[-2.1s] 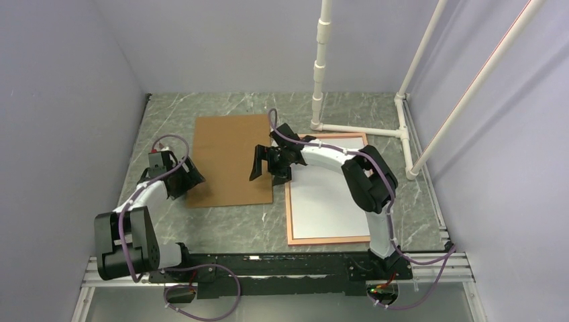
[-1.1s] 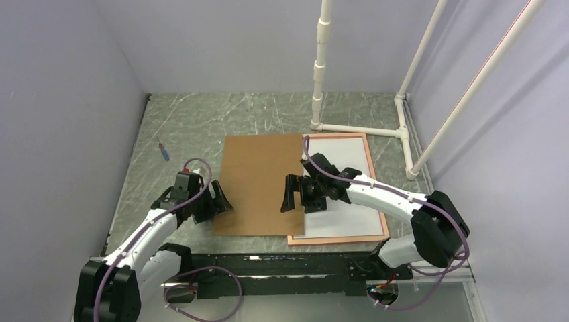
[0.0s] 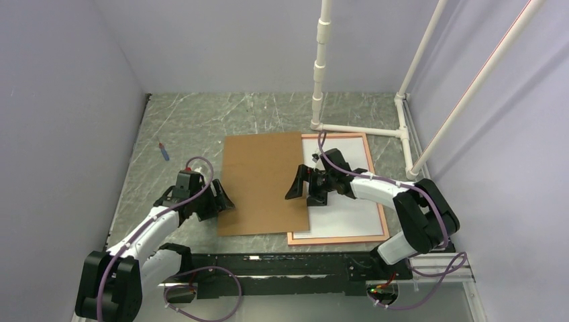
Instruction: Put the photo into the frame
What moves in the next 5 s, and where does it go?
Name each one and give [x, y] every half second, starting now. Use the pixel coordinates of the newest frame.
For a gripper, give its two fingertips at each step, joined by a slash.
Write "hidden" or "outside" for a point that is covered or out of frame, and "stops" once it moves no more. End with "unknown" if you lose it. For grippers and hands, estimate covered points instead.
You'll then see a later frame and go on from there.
brown backing board: [263, 183] [262, 176] [266, 166] [277, 159] [279, 158] [283, 157] [281, 157] [276, 157] [263, 162] [255, 165] [251, 166]
robot's left gripper: [218, 214]/[234, 206] [220, 213]/[235, 205] [218, 215]/[234, 207] [206, 192]/[229, 184] [215, 171]/[236, 163] [228, 151]/[248, 142] [235, 151]/[252, 142] [241, 153]/[257, 145] [241, 157]/[258, 150] [230, 160]/[246, 155] [232, 160]/[238, 158]
robot's right gripper: [285, 197]/[302, 204] [287, 190]/[292, 192] [291, 179]/[291, 179] [303, 172]/[303, 172] [299, 170]/[299, 170] [294, 169]/[295, 168] [275, 176]/[293, 171] [258, 179]/[283, 172] [257, 181]/[281, 173] [270, 176]/[293, 172] [274, 177]/[296, 174]

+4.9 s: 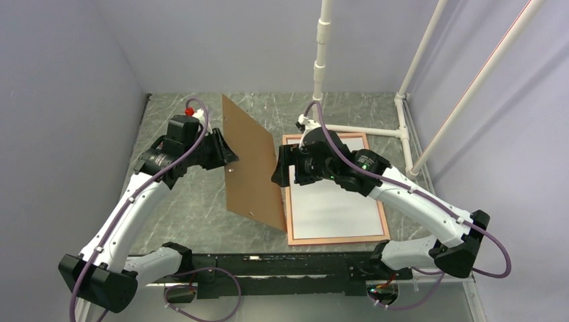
brown backing board: [252, 166] [244, 164] [239, 150] [265, 138] [284, 138] [287, 141] [289, 145] [297, 144] [319, 138] [355, 151] [367, 160]
robot's left gripper: [232, 160]/[238, 158] [232, 162]/[232, 162] [218, 155]/[218, 155] [232, 150]/[232, 150] [242, 151]/[242, 151] [243, 150]/[243, 150] [241, 152]/[241, 152] [234, 151]/[242, 148] [218, 157]/[236, 149] [250, 189]/[271, 182] [276, 196]/[295, 195]
robot's right gripper: [273, 178]/[295, 174] [280, 178]/[301, 176] [295, 173]/[318, 174] [321, 158]/[336, 160] [329, 153]/[331, 154] [334, 156]/[331, 155] [333, 158]/[333, 158] [333, 156]/[333, 156] [346, 145]/[346, 145] [377, 152]/[377, 152] [385, 157]/[386, 157]

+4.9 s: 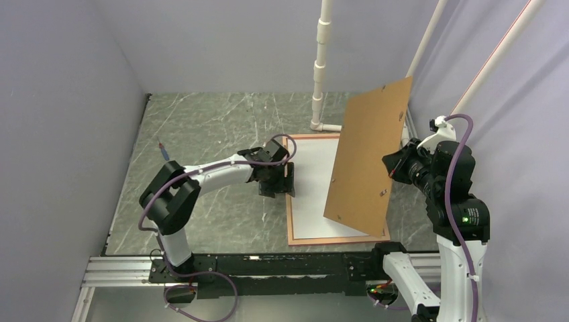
brown backing board: [367, 160] [366, 161] [355, 164] [348, 165] [344, 165] [327, 166] [308, 180] [303, 188] stops
wooden picture frame with white sheet: [333, 187] [331, 187] [314, 191] [304, 194] stops
robot's left gripper: [275, 196]/[294, 195] [286, 196]/[288, 196] [271, 198]/[271, 198] [253, 203]/[254, 202] [240, 198]/[261, 194] [234, 201]/[250, 194] [235, 197]/[248, 192] [238, 199]/[249, 195] [240, 201]/[250, 197] [243, 203]/[251, 200] [245, 201]/[253, 199]
robot's right gripper: [385, 157]/[385, 157] [383, 158]/[384, 158] [374, 160]/[375, 160] [369, 160]/[370, 160] [367, 160]/[367, 160] [353, 161]/[353, 161] [339, 168]/[339, 169] [333, 175]/[333, 175] [330, 177]/[331, 178] stops

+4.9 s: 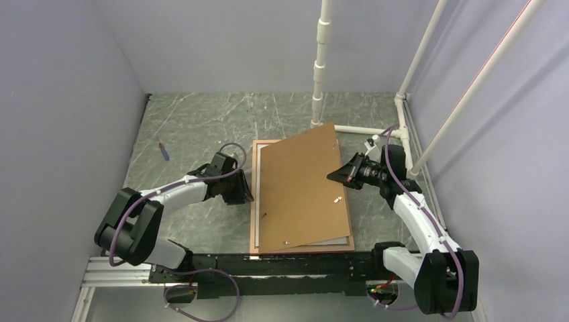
robot's right gripper: [328, 176]/[329, 176] [328, 173]/[328, 173] [327, 170]/[328, 170] [327, 171]/[327, 171] [324, 175]/[325, 175] [324, 176]/[324, 176] [323, 182]/[326, 184] [322, 189]/[326, 191] [319, 193]/[327, 196] [313, 192]/[328, 196] [312, 193]/[332, 196]

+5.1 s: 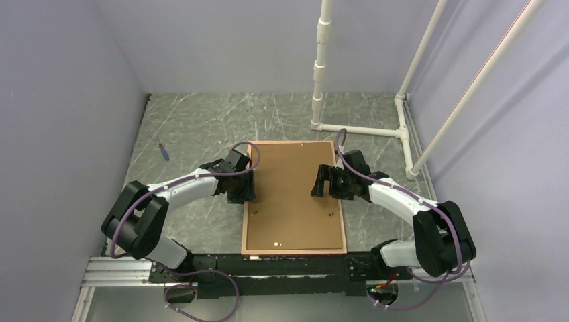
robot's right gripper: [312, 193]/[333, 196] [313, 194]/[336, 196] [315, 193]/[338, 194] [315, 191]/[338, 192] [312, 175]/[335, 176] [304, 155]/[327, 156] [300, 145]/[321, 146] [302, 144]/[321, 144] [306, 144]/[317, 144] [311, 147]/[311, 147] [304, 144]/[324, 147]

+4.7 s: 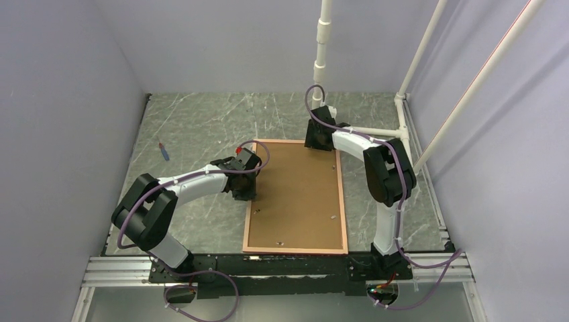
robot's left gripper: [248, 199]/[253, 199] [248, 199]/[253, 199] [248, 199]/[253, 199] [248, 199]/[253, 199] [248, 198]/[252, 198] [241, 199]/[253, 199] [239, 207]/[258, 206] [244, 215]/[263, 213] [243, 209]/[262, 205] [235, 210]/[255, 209] [241, 205]/[256, 205]
robot's right gripper: [308, 145]/[320, 148] [304, 142]/[323, 145] [306, 143]/[323, 145] [309, 144]/[316, 144] [318, 145]/[327, 146] [319, 153]/[342, 154] [327, 184]/[351, 190] [317, 199]/[341, 204] [315, 192]/[338, 196] [315, 196]/[339, 200] [316, 197]/[339, 202]

